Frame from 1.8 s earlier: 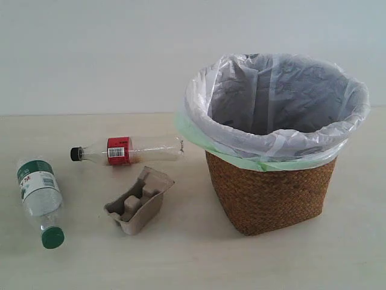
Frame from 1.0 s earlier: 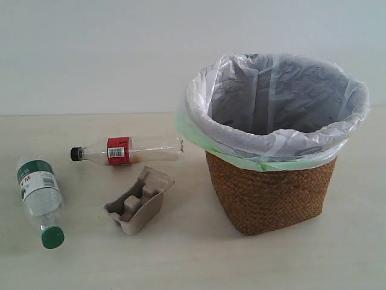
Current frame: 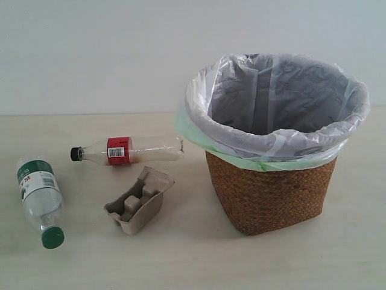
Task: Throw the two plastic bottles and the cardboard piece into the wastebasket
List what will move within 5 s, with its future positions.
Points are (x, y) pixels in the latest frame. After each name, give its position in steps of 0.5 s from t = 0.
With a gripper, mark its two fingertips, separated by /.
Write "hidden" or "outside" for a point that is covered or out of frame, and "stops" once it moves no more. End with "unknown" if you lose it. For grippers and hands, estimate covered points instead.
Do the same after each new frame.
green-label plastic bottle: (41, 199) (41, 199) (41, 199) (41, 199) (41, 199) (43, 199) (43, 200) (40, 202) (26, 170) (7, 109) (29, 35)
robot's left gripper: outside outside outside/(16, 162) outside/(54, 175) (15, 199)/(69, 182) (18, 192)/(71, 176) (17, 205)/(69, 182) (18, 208)/(61, 186) (19, 209)/(48, 194) outside/(15, 90) outside/(14, 74)

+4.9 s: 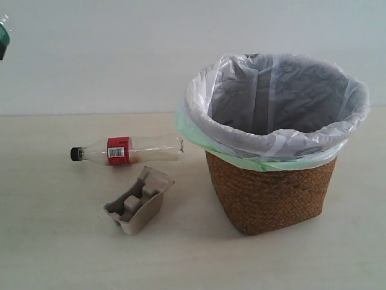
green-label plastic bottle: (1, 41) (140, 13) (236, 92) (264, 135) (257, 137) stops
cardboard egg carton piece: (139, 201) (139, 201) (139, 201) (139, 201) (139, 201) (139, 201) (139, 201) (139, 200) (133, 191) (101, 141) (32, 68)
robot's left gripper: outside outside outside outside/(186, 20) (87, 52)/(122, 75) (99, 141)/(135, 170) (122, 174)/(154, 204) (121, 191)/(152, 217) (135, 205)/(146, 214) (90, 128)/(105, 139) outside

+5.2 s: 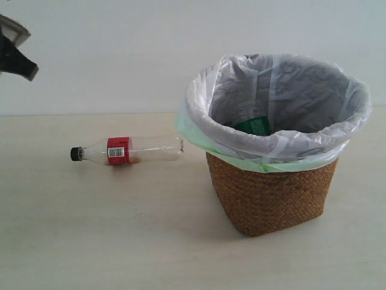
green-label plastic bottle: (257, 137) (257, 137) (280, 132) (278, 132) (276, 133) stops
red-label plastic bottle: (129, 150) (129, 150) (129, 150) (129, 150) (129, 150) (129, 151) (128, 155) (125, 159) (62, 80) (117, 54) (180, 61)
robot's left gripper: outside/(6, 68) outside (176, 6)/outside (90, 58)/(132, 73) (103, 103)/(121, 136) (136, 123)/(142, 159) (147, 135)/(154, 170) (148, 148)/(154, 166) (96, 68)/(115, 83) outside outside

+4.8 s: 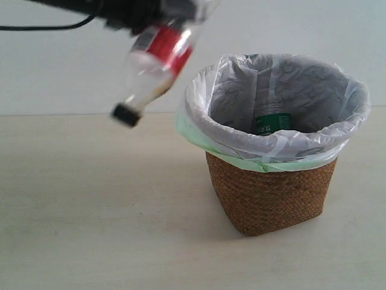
red-label plastic bottle: (168, 46) (199, 84) (230, 123) (236, 130) stops
robot's left gripper: (196, 9)/outside outside outside outside outside outside outside outside outside stops

